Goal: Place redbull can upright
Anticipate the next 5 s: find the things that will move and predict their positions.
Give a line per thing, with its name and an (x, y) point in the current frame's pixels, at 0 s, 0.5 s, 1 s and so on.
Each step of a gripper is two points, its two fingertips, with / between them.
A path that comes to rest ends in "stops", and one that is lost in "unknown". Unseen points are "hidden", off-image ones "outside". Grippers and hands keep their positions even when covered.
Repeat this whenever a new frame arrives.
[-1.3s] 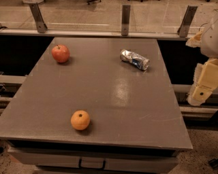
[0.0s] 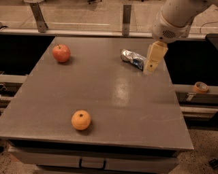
blue and silver Red Bull can: (135, 60) (135, 60) (136, 59) (137, 58) (139, 56) (137, 56) (134, 51) (131, 43) (122, 37) (122, 39) (121, 46)
robot gripper with yellow fingers: (146, 73)/(150, 47) (130, 68)/(136, 48) (125, 65)/(131, 49) (126, 62)/(131, 51) (127, 59)/(131, 53) (125, 58)/(129, 51) (123, 52)/(125, 44) (120, 43)/(120, 34) (112, 36)/(112, 26) (113, 37)/(114, 27) (113, 45)/(115, 33)

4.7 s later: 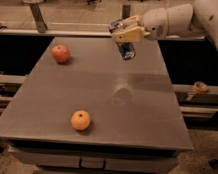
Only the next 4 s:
blue and silver Red Bull can: (122, 40) (121, 49) (121, 56) (122, 61) (124, 65) stops
robot gripper with yellow fingers: (113, 38)/(115, 27) (113, 49)/(116, 36) (114, 56)/(118, 43) (116, 60)/(120, 49) (117, 64)/(123, 54) (118, 72)/(125, 54) (125, 83)/(133, 50) (140, 79)/(149, 46) (170, 63)/(184, 23)

